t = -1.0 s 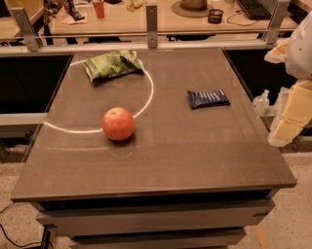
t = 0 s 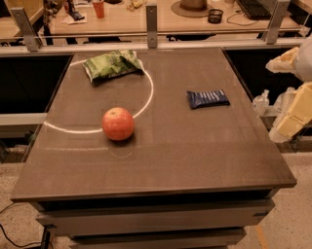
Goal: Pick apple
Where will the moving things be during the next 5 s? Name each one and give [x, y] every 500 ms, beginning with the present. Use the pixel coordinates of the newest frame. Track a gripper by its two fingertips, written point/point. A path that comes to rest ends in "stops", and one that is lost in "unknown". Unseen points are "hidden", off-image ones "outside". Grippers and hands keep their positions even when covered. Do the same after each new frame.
robot gripper: [273, 138]/[268, 66] [263, 144]/[251, 71] [238, 152]/[224, 73] [220, 154]/[209, 79] [202, 156]/[195, 84] [185, 156]/[178, 88] [165, 154]/[163, 88] [146, 155]/[151, 89] [129, 158]/[141, 95] [121, 155]/[132, 98] [115, 147]/[124, 102]

